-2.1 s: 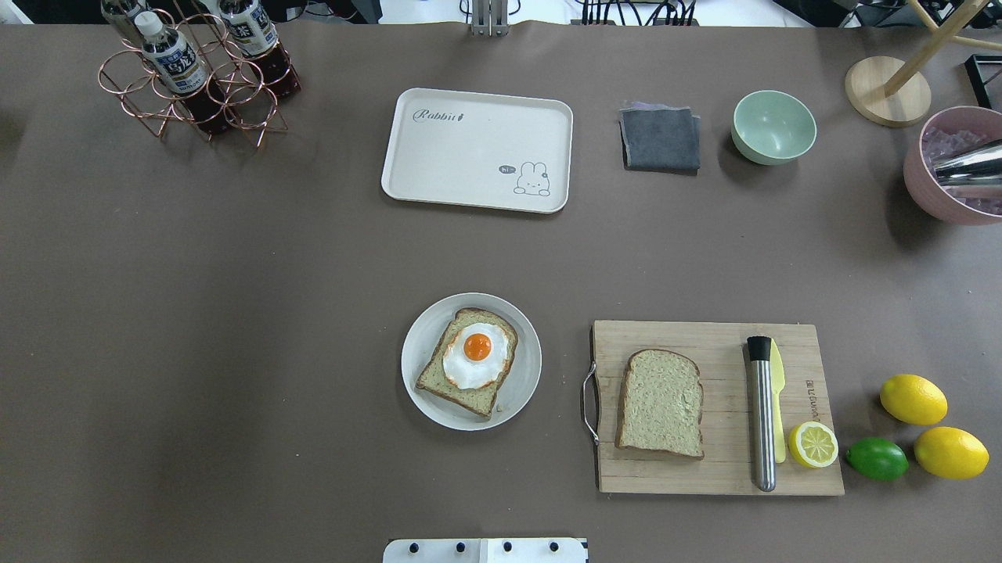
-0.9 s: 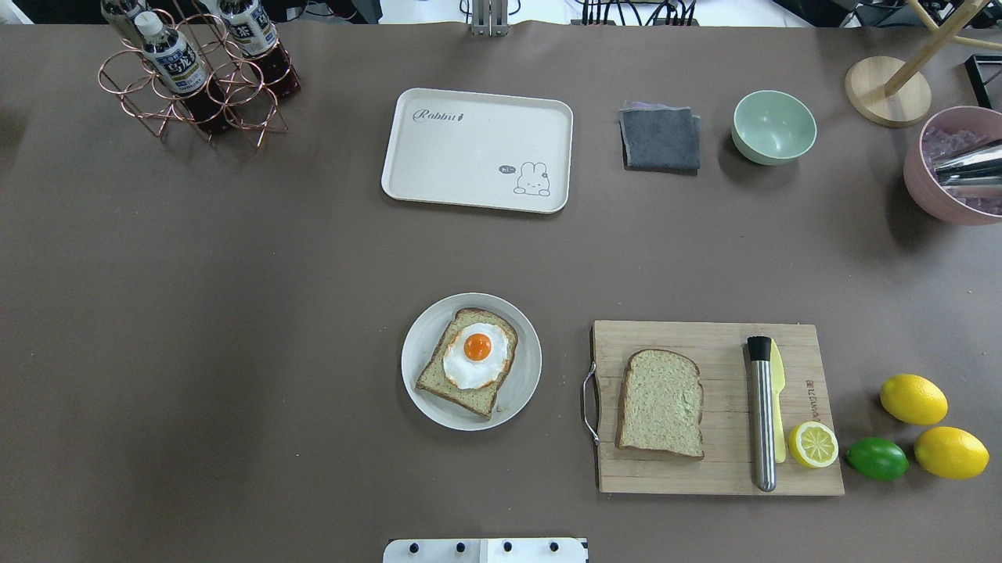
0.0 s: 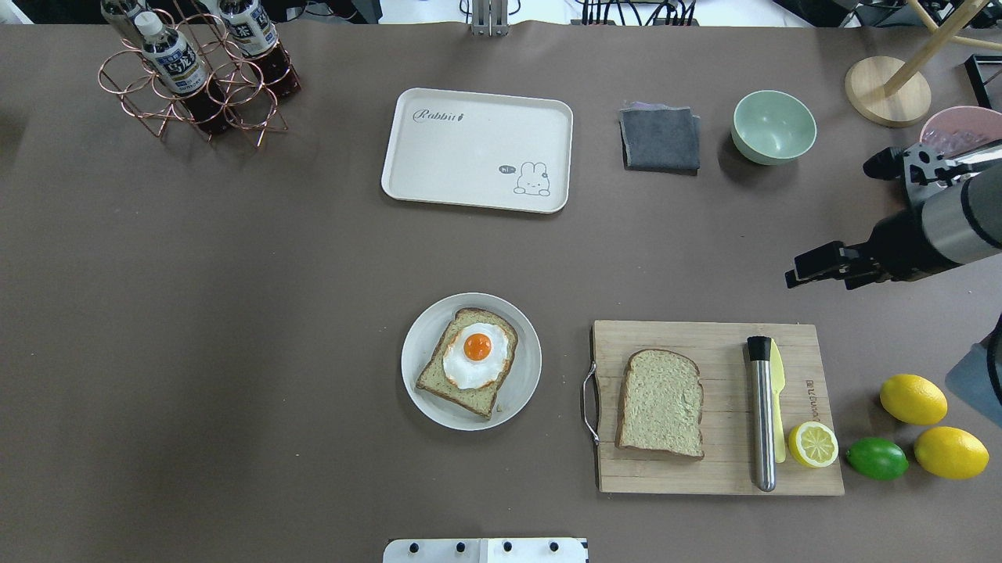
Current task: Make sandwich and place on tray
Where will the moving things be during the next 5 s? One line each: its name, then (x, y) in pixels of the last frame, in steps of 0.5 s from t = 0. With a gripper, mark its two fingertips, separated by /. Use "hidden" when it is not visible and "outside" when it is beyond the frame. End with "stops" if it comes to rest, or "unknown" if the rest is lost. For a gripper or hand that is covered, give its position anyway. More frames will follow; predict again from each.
plain bread slice: (661, 404) (661, 404) (661, 404) (661, 404) (660, 404) (651, 404) (608, 384) (532, 351) (475, 330) (464, 334) (460, 350)
robot's right gripper: (786, 281)/(841, 282) (700, 333)/(754, 337) (676, 362)/(724, 371) (678, 383)/(721, 389) (681, 391)/(714, 396) (684, 392)/(689, 393) (642, 375)/(647, 376) (565, 341)/(568, 342) (509, 322)/(512, 323) (499, 327)/(502, 329) (497, 343)/(500, 344)

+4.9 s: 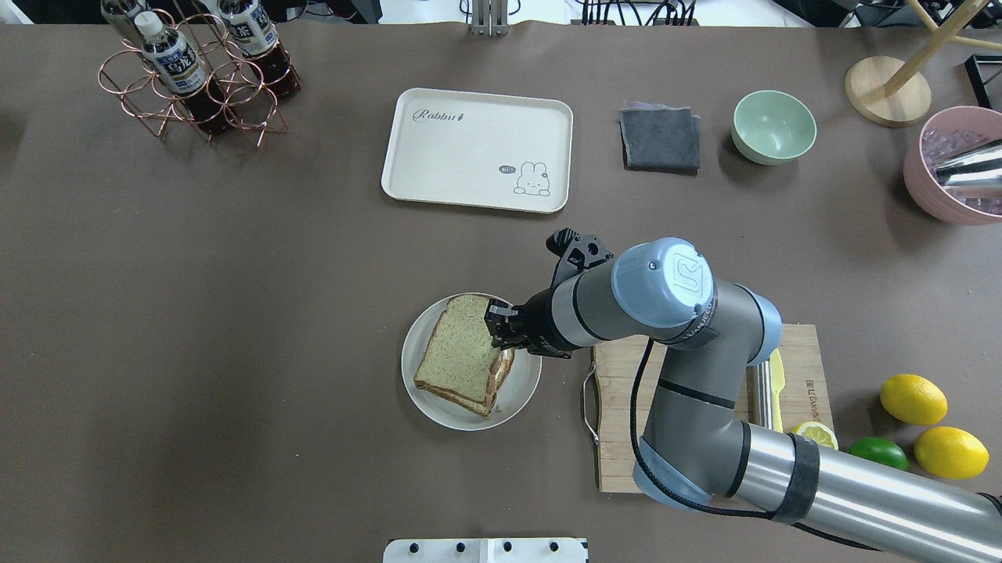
plain bread slice: (460, 349) (460, 353) (461, 353) (462, 353) (462, 353) (462, 353) (462, 353) (462, 353) (462, 353) (464, 350) (464, 299)
round white plate: (471, 361) (471, 361) (471, 361) (471, 361) (471, 361) (471, 361) (471, 361) (471, 361) (471, 361) (473, 357) (471, 309)
bread slice with fried egg: (468, 361) (468, 361) (468, 361) (468, 361) (468, 361) (468, 361) (468, 361) (468, 361) (468, 361) (469, 357) (468, 308)
robot's left gripper: outside outside outside (11, 196)/(67, 199) (198, 236)/(256, 244) (323, 297)/(377, 308) (380, 323)/(420, 334) (396, 327)/(418, 334) (402, 334)/(419, 340) (412, 338)/(414, 339) (420, 321)/(422, 321)
robot's right gripper: (497, 340)/(500, 342) (495, 343)/(507, 348) (508, 311)/(555, 334) (575, 275)/(627, 303) (690, 259)/(742, 284) (826, 260)/(878, 278) (901, 279)/(952, 290) (920, 283)/(972, 294) (924, 281)/(976, 293) (932, 275)/(983, 288) (936, 271)/(987, 284)

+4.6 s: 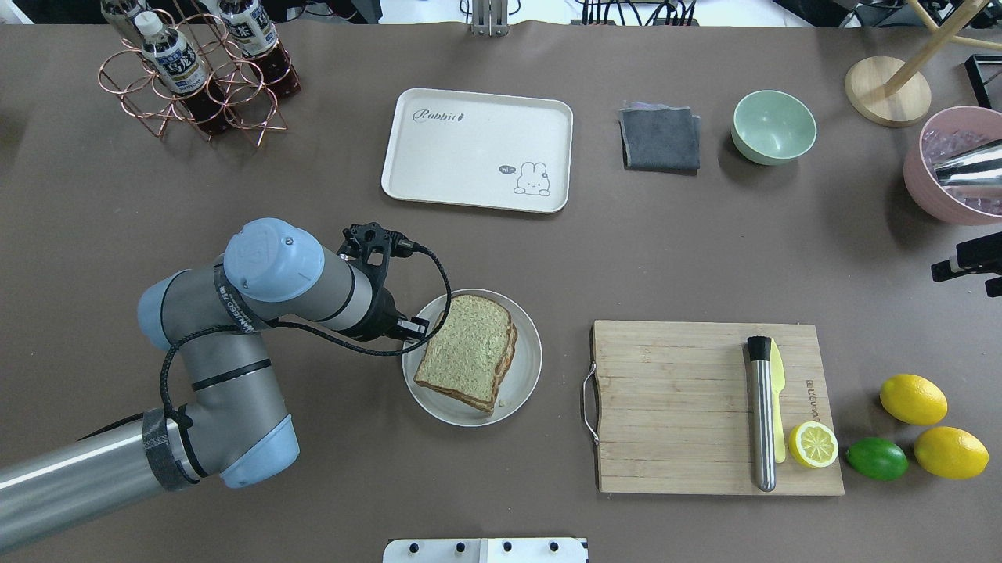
plain bread slice: (465, 349) (464, 290) (464, 232) (468, 161) (470, 131) (475, 135) (479, 135) stops
round white plate: (473, 357) (471, 300) (468, 244) (473, 174) (471, 144) (476, 147) stops
bread slice with fried egg: (470, 357) (468, 299) (467, 242) (471, 172) (471, 142) (476, 145) stops
robot's left gripper: (414, 337)/(415, 337) (418, 315)/(419, 315) (403, 252)/(404, 251) (409, 162)/(410, 162) (413, 139)/(414, 138) (421, 143)/(423, 143) (414, 142)/(444, 138) (355, 132)/(408, 123) (248, 152)/(309, 150) (48, 164)/(117, 178) outside
robot's right gripper: (933, 274)/(984, 287) (937, 271)/(987, 284) (940, 271)/(990, 282) (942, 270)/(992, 281) (958, 274)/outside (969, 281)/outside (967, 286)/outside (955, 290)/outside (967, 290)/outside outside outside

